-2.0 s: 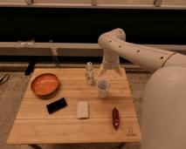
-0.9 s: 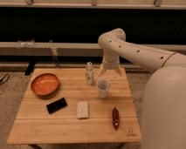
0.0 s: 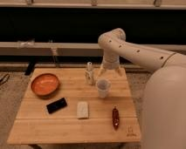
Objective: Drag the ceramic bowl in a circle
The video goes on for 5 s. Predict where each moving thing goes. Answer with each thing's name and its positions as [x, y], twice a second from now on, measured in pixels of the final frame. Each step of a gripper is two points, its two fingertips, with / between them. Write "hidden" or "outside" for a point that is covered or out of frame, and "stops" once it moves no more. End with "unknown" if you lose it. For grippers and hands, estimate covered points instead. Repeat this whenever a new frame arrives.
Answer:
robot's right gripper: [119, 76]/[99, 78] [119, 76]/[99, 78] [115, 76]/[95, 77] [96, 74]/[75, 77] [80, 71]/[61, 76] [68, 72]/[49, 79] [63, 76]/[45, 82] [64, 77]/[46, 83] [63, 80]/[46, 86] [63, 83]/[48, 88] [59, 85]/[54, 87]

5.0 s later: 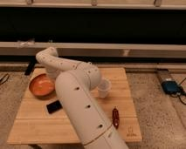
orange ceramic bowl: [43, 85] [54, 86] [60, 91] [62, 97] [55, 103] [43, 102] [40, 96] [39, 89] [41, 83] [49, 80] [54, 85]
black smartphone: [57, 106] [57, 106] [56, 109] [54, 115] [49, 123] [48, 125] stops
robot's right gripper: [59, 85]/[54, 87] [65, 83]/[64, 84] [79, 84]/[78, 85] [76, 89]/[75, 90] [64, 95]/[63, 95] [52, 91]/[51, 92] [42, 86]/[41, 87] [40, 80]/[39, 81] [47, 74]/[47, 75] [57, 73]/[56, 73] [68, 75]/[67, 76]

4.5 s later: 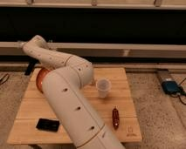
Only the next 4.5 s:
orange ceramic bowl: [49, 80] [54, 85] [59, 90] [62, 94] [56, 98] [50, 98] [44, 96] [45, 93] [50, 89] [54, 87]
robot's right gripper: [57, 73]/[56, 73] [68, 75]/[67, 76] [77, 80]/[76, 81] [73, 88]/[72, 89] [67, 90]/[66, 90] [57, 89]/[56, 90] [52, 86]/[49, 88] [57, 76]/[46, 86] [63, 73]/[47, 82] [68, 78]/[52, 86]

